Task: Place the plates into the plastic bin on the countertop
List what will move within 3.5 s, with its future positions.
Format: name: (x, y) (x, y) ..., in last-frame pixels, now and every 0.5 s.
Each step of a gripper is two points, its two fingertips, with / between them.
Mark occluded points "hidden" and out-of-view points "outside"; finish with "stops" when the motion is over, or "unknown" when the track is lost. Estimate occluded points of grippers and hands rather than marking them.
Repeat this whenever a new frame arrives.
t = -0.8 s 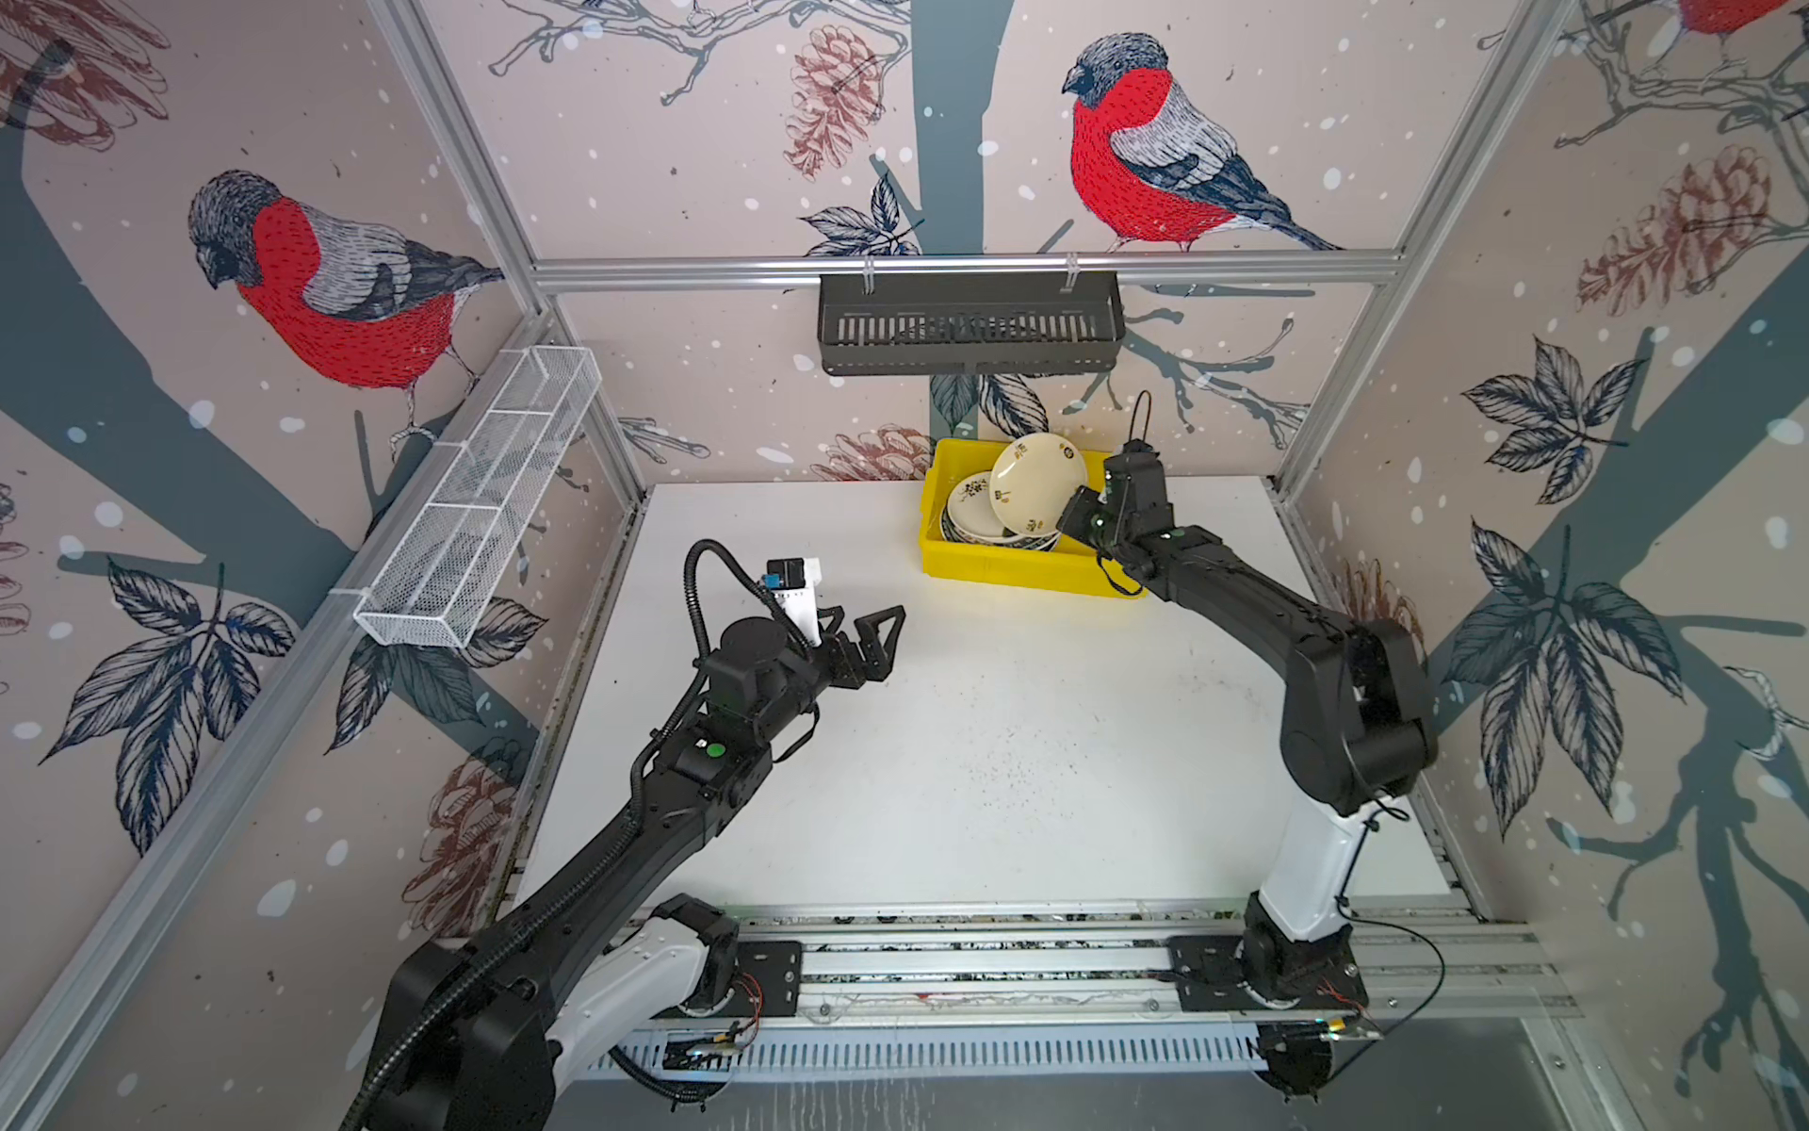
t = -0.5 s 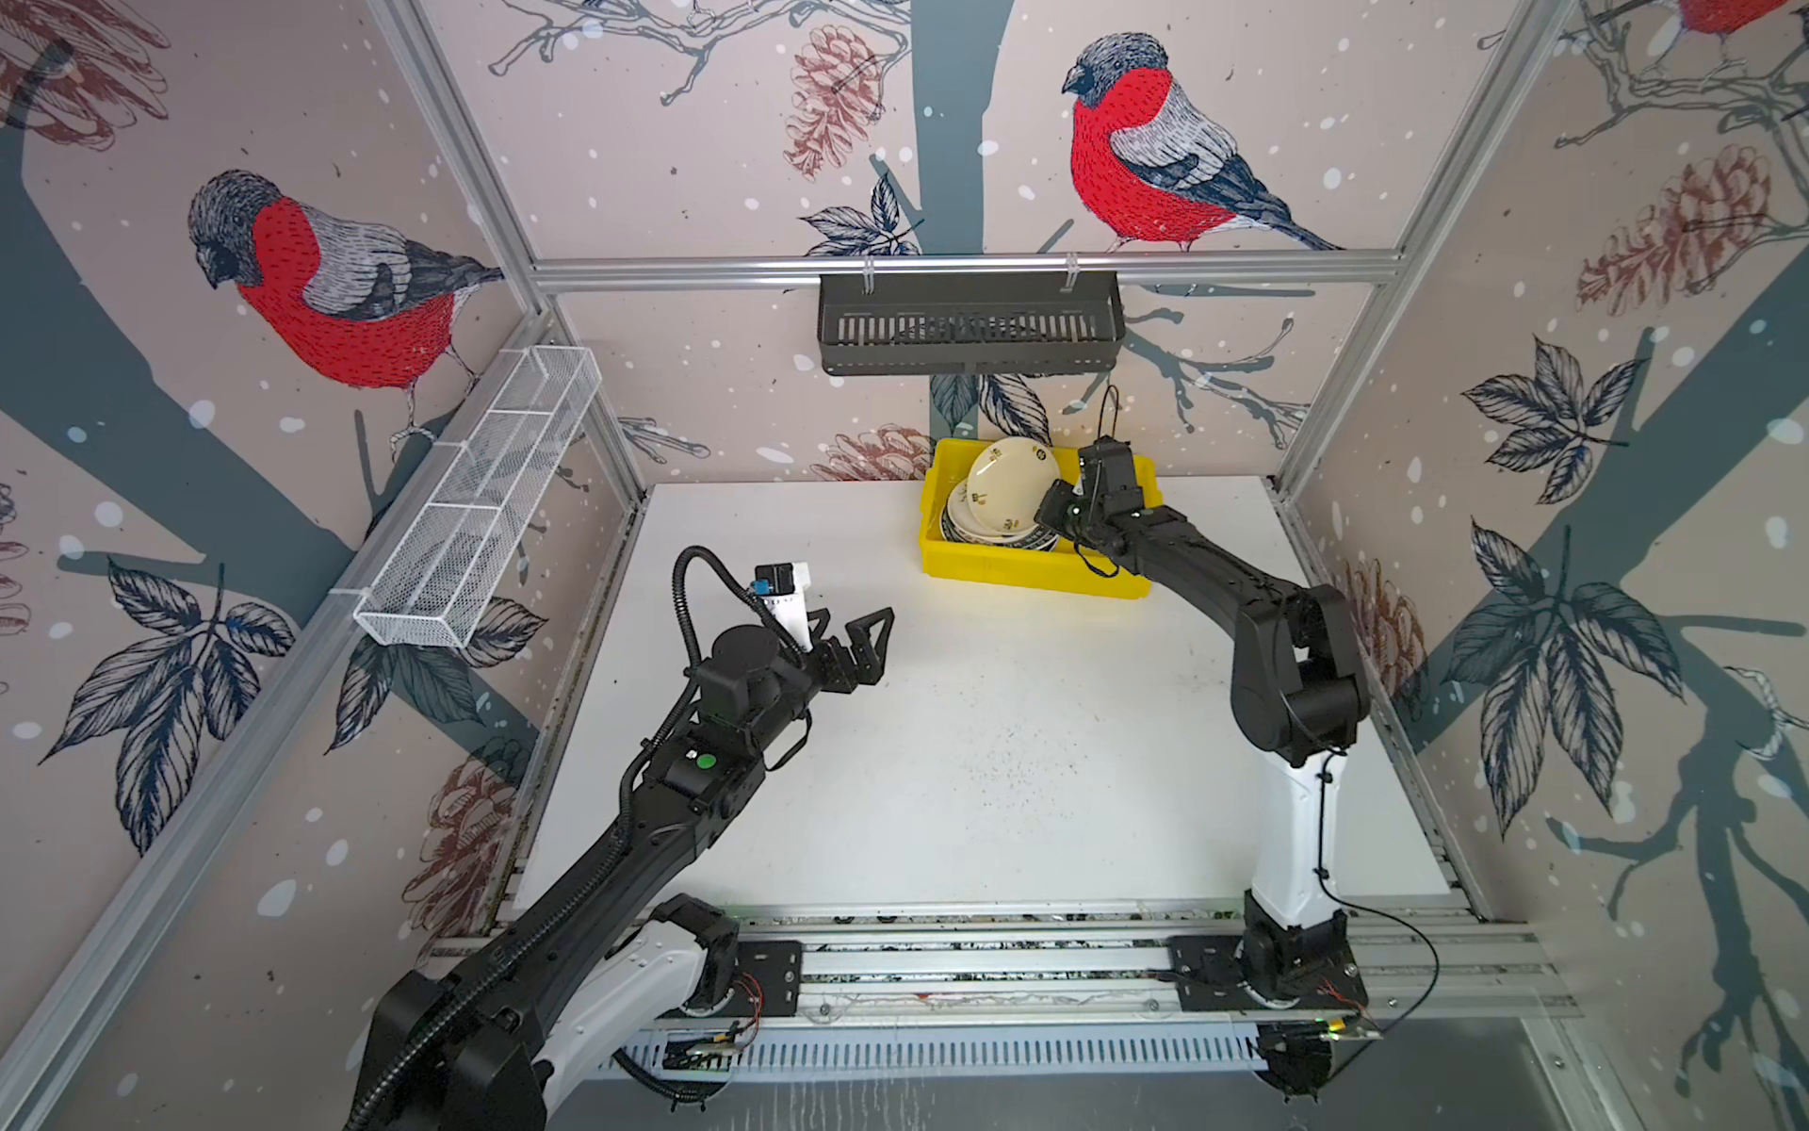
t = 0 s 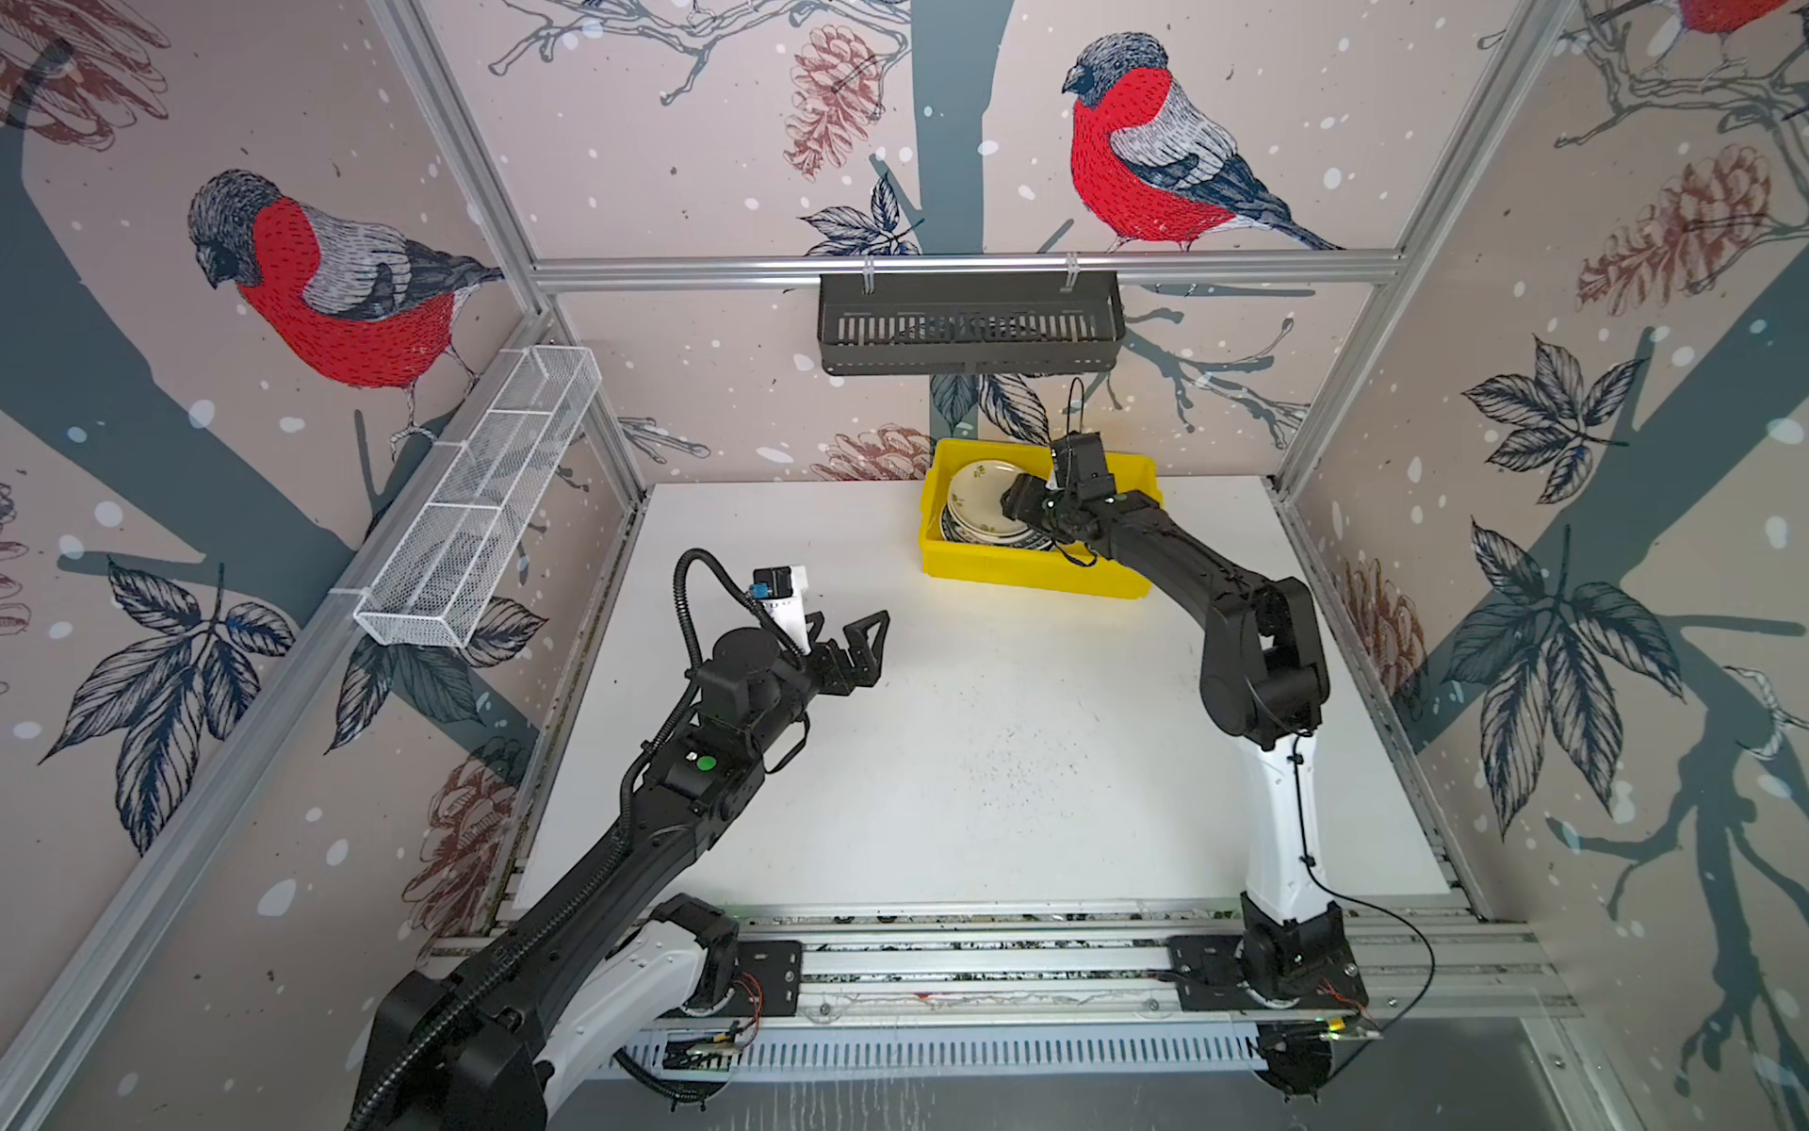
robot's left gripper: (823, 614)/(884, 614) (787, 605)/(852, 599) (702, 636)/(775, 622) (676, 652)/(747, 635) (690, 649)/(760, 639) stops
robot's right gripper: (1002, 497)/(1036, 513) (1045, 470)/(1100, 483) (1189, 575)/(1259, 605) (1253, 633)/(1327, 675) (1281, 655)/(1351, 704) (1257, 628)/(1327, 667) (1213, 629)/(1286, 650) (1204, 629)/(1277, 646)

